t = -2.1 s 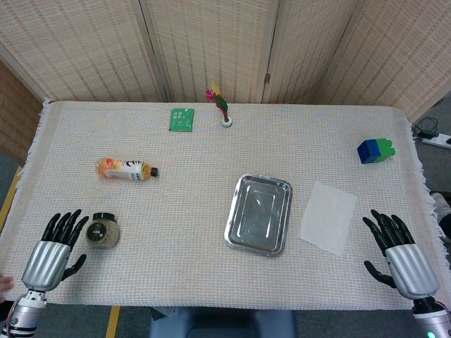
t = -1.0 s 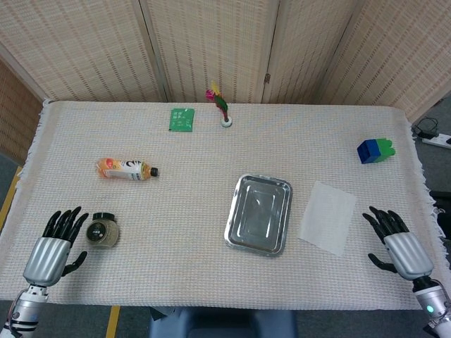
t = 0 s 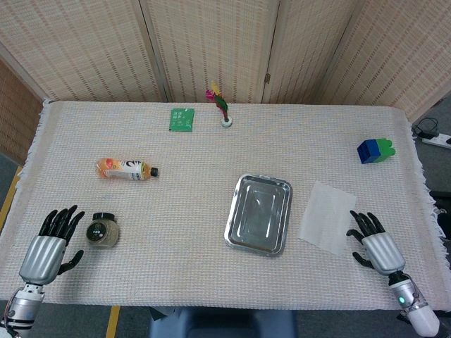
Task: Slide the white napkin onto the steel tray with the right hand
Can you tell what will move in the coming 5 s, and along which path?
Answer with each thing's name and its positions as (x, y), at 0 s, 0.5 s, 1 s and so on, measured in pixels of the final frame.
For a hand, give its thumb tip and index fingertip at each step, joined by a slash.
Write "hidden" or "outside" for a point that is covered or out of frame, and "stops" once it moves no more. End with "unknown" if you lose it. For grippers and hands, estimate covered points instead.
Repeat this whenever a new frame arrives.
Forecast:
white napkin: (328, 218) (328, 218) (328, 217) (327, 215) (326, 214) (324, 210) (322, 206) (305, 216) (271, 216) (265, 208) (272, 211)
right robot hand: (354, 254)/(347, 234) (351, 252)/(345, 235) (346, 249)/(339, 232) (342, 246)/(335, 232) (343, 245)/(336, 234) (339, 241)/(337, 234) (340, 231)/(339, 226) (320, 226)/(320, 221) (287, 216)/(283, 211) (287, 225)/(280, 218) (293, 235)/(287, 228)

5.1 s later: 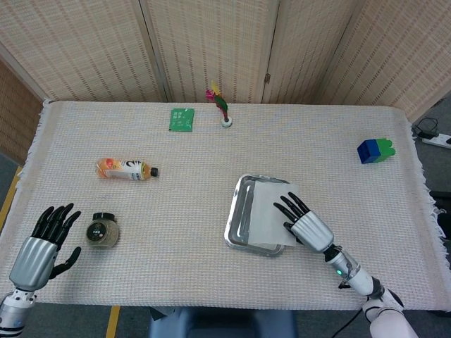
white napkin: (273, 213) (269, 213) (267, 212) (267, 212) (265, 214) stops
right robot hand: (295, 237)/(288, 230) (288, 236)/(282, 229) (287, 234)/(280, 228) (286, 233)/(275, 222) (283, 235)/(256, 210) (281, 236)/(255, 214) (282, 228)/(257, 207) (296, 237)/(269, 212) (307, 254)/(284, 233) (303, 254)/(282, 234) (295, 251)/(274, 232)

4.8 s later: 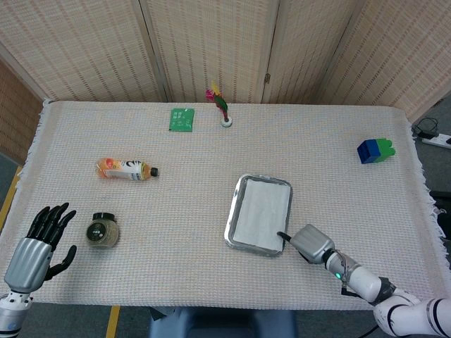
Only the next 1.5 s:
right robot hand: (299, 252)/(278, 233) (290, 250)/(269, 231) (290, 246)/(269, 226) (303, 237)/(283, 213)

